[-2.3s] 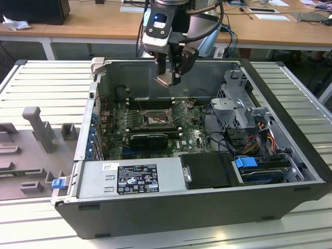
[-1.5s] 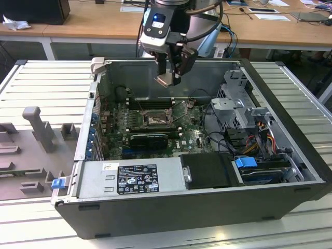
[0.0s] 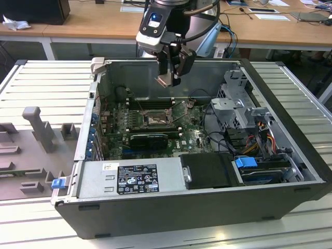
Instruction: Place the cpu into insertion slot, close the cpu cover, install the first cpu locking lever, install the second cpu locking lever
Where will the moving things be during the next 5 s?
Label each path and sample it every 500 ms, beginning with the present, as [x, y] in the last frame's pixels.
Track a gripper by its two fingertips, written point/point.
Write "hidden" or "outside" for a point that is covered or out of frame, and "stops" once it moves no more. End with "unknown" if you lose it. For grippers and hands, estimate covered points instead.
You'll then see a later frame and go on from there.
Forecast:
square silver CPU chip: [168, 79] [168, 80] [168, 81] [167, 81] [167, 82] [167, 83] [167, 84] stops
gripper: [174, 85]/[164, 76] [174, 86]/[165, 77] [174, 87]/[166, 77] [172, 88]/[165, 78] [172, 89]/[165, 78] [172, 91]/[165, 80] [172, 92]/[165, 81] stops

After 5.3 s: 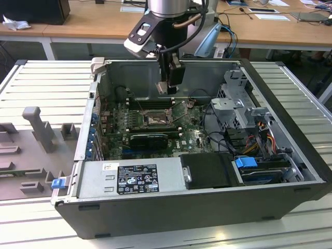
square silver CPU chip: [167, 87] [167, 88] [167, 89] [167, 90] [167, 91] [167, 92] [167, 94] [167, 95] [167, 96] stops
gripper: [171, 94]/[166, 84] [171, 96]/[166, 85] [171, 97]/[166, 86] [170, 98]/[166, 87] [170, 99]/[167, 88] [170, 100]/[167, 89] [169, 100]/[167, 89] [169, 102]/[167, 91] [169, 103]/[167, 92] stops

